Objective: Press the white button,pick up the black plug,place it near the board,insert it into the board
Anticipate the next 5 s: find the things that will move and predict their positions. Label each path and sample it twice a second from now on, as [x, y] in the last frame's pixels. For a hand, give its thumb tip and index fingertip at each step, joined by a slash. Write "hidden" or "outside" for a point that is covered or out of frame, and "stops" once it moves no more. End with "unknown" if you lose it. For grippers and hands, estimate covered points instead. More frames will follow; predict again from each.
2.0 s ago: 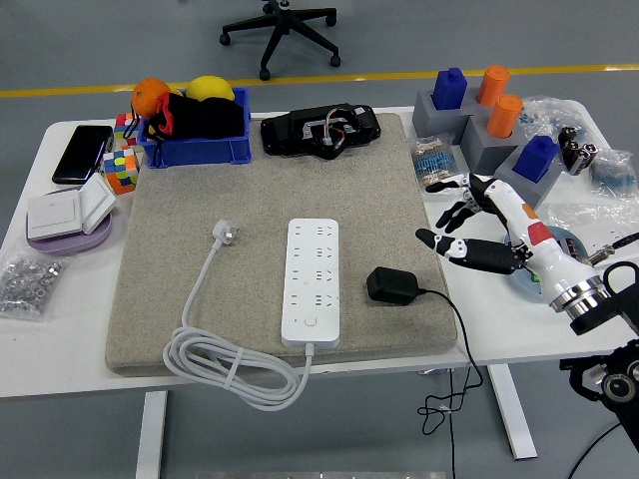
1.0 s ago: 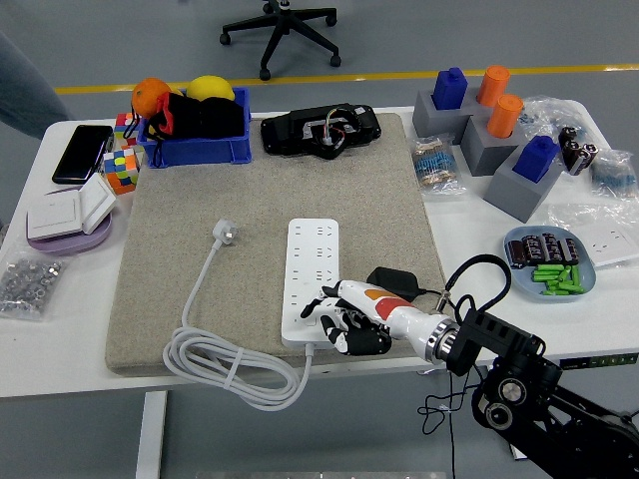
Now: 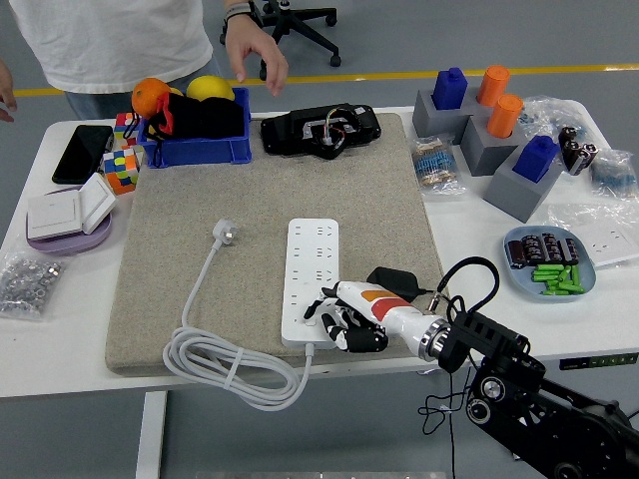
white and black robot hand: [323, 316]/[305, 317] [327, 322]/[310, 325] [326, 322]/[310, 325] [327, 316]/[310, 320] [334, 315]/[314, 319] [339, 292]/[318, 295] [371, 249]/[351, 245] [425, 202]/[414, 180] [404, 253]/[412, 203] [396, 287]/[405, 233] [388, 298]/[394, 251]
human hand on the left: [15, 109]/[13, 121] [83, 52]/[78, 58] [108, 54]/[104, 60] [103, 58]/[97, 65] [105, 60]/[100, 67] [107, 64]/[102, 72] [108, 66]/[103, 75] stops
human hand with watch on the right: [242, 80]/[271, 92] [285, 224]/[352, 231] [285, 235]/[341, 242] [285, 235]/[342, 242] [285, 235]/[344, 242] [285, 235]/[344, 242] [283, 234]/[344, 239] [280, 234]/[344, 231] stops

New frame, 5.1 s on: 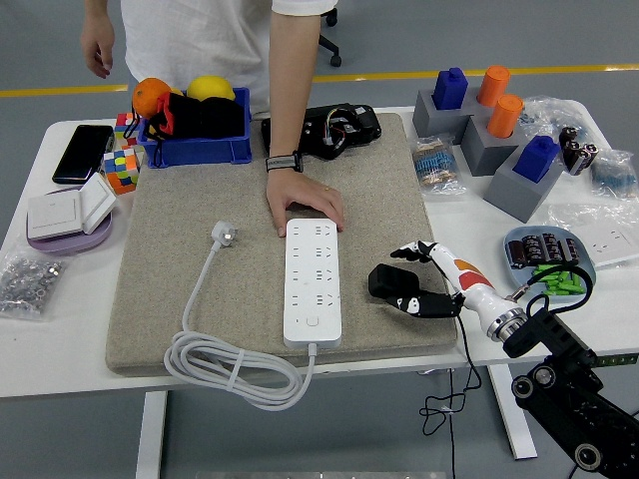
black plug adapter: [394, 284] [394, 284] [394, 283] [390, 281] [382, 276] [361, 276] [340, 282] [335, 287] stops
white and black robot hand: [386, 299]/[391, 254] [381, 301]/[382, 262] [381, 297]/[380, 261] [377, 296]/[374, 259] [366, 292]/[361, 254] [345, 294]/[337, 254] [328, 300]/[318, 260] [322, 305]/[311, 266] stops

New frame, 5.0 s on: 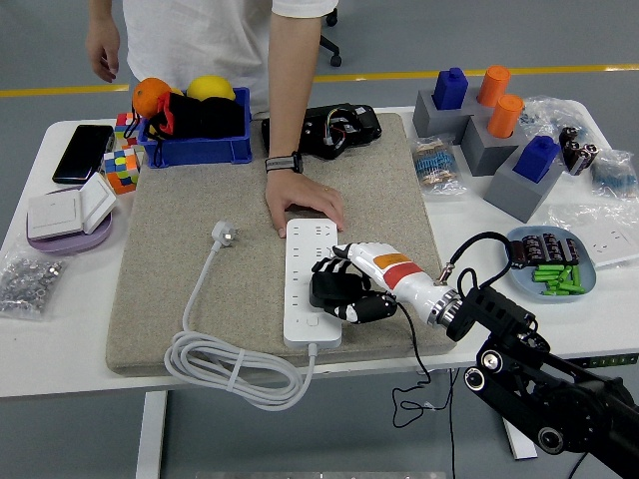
white and black robot hand: [324, 308]/[313, 270] [324, 311]/[312, 272] [326, 314]/[315, 274] [325, 314]/[313, 274] [325, 315]/[311, 276] [326, 317]/[311, 278] [320, 321]/[305, 277] [309, 326]/[295, 270] [305, 315]/[292, 255] [306, 321]/[297, 269] [312, 326]/[304, 280]

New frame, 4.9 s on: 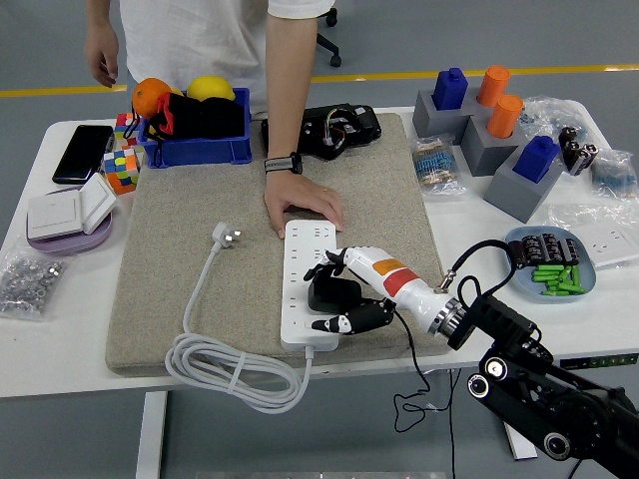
white and black robot hand: [313, 325]/[305, 278] [309, 328]/[301, 285] [311, 313]/[301, 270] [318, 271]/[311, 226] [395, 217]/[403, 162] [485, 202]/[508, 149] [530, 197]/[557, 147] [542, 193]/[567, 147] [538, 197]/[565, 151] stops
human hand with watch on the right: [282, 237]/[340, 231] [280, 238]/[340, 232] [281, 238]/[341, 231] [279, 237]/[341, 231] [184, 98]/[215, 102] outside outside outside outside outside outside

